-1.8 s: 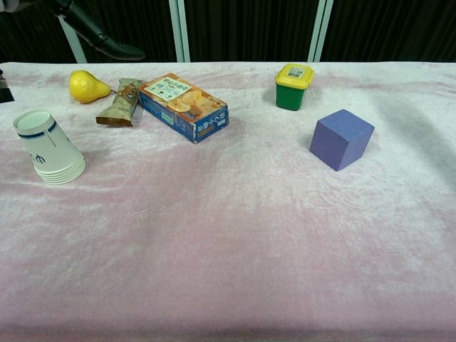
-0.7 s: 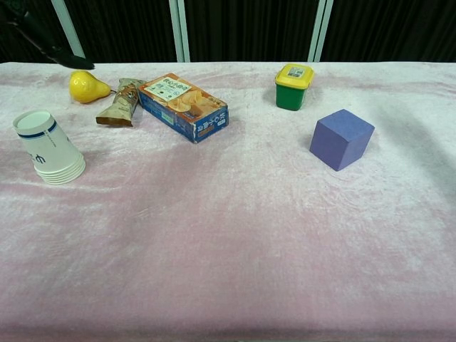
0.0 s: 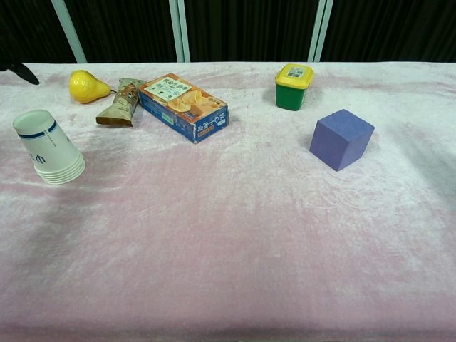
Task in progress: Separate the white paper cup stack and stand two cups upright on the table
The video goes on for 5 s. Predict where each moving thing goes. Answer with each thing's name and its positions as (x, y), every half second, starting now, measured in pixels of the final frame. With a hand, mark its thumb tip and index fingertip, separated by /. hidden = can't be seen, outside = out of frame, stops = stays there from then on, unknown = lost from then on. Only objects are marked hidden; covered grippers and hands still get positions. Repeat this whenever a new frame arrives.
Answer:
white paper cup: (48, 143) (48, 143) (49, 144) (50, 144) (66, 136) (135, 31) (207, 16) (241, 10) (253, 16) (262, 22) (271, 28)
stack of white paper cups: (52, 151) (52, 151) (52, 151) (54, 152) (71, 144) (150, 39) (227, 19) (261, 12) (273, 17) (282, 23) (292, 28)
left robot hand: (0, 132)/(38, 83) (25, 149)/(62, 100) (40, 157)/(72, 119) (46, 157)/(71, 131) (63, 146)/(83, 123) (134, 28)/(135, 6) (203, 0)/(212, 6) (239, 0)/(246, 0) (251, 0)/(256, 6) (260, 2)/(265, 11) (269, 5)/(273, 17)

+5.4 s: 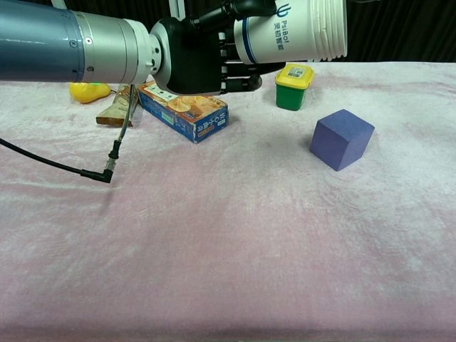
white paper cup: (278, 31) (279, 34) (281, 36) (281, 35) (266, 34) (219, 60) (159, 97) (112, 131) (123, 148) (128, 151) (133, 151)
stack of white paper cups: (299, 29) (299, 32) (302, 34) (305, 34) (328, 32) (369, 42) (410, 107) (444, 172) (449, 190) (453, 201) (455, 208)
left robot hand: (276, 8)/(280, 20) (277, 11)/(281, 23) (278, 15)/(283, 25) (279, 13)/(284, 24) (262, 13)/(267, 24) (213, 42)/(216, 46) (157, 92)/(165, 82) (114, 138)/(128, 115) (123, 155)/(137, 133) (119, 155)/(136, 127) (117, 148)/(136, 119)
right robot hand: (343, 0)/(328, 0) (332, 5)/(323, 0) (330, 11)/(326, 0) (331, 10)/(330, 0) (357, 3)/(355, 0) (400, 10)/(394, 0) (432, 80)/(428, 63) (455, 152)/(454, 131) (455, 170)/(455, 155) (455, 180)/(441, 164) (455, 185)/(434, 169)

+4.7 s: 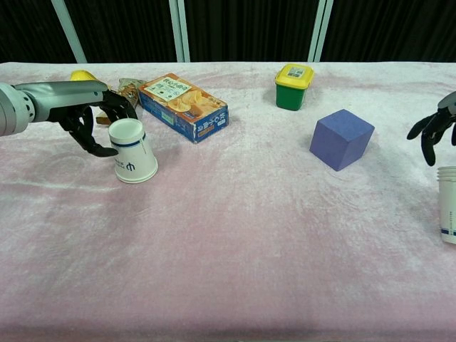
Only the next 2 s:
stack of white paper cups: (455, 205) (455, 210) (455, 227) (455, 237) (455, 237)
left robot hand: (118, 152)/(136, 120) (117, 145)/(135, 118) (116, 142)/(135, 114) (108, 143)/(130, 111) (97, 149)/(124, 110)
right robot hand: (455, 182)/(432, 165) (455, 187)/(435, 172) (455, 188)/(436, 174) (455, 176)/(436, 159) (455, 157)/(436, 135)

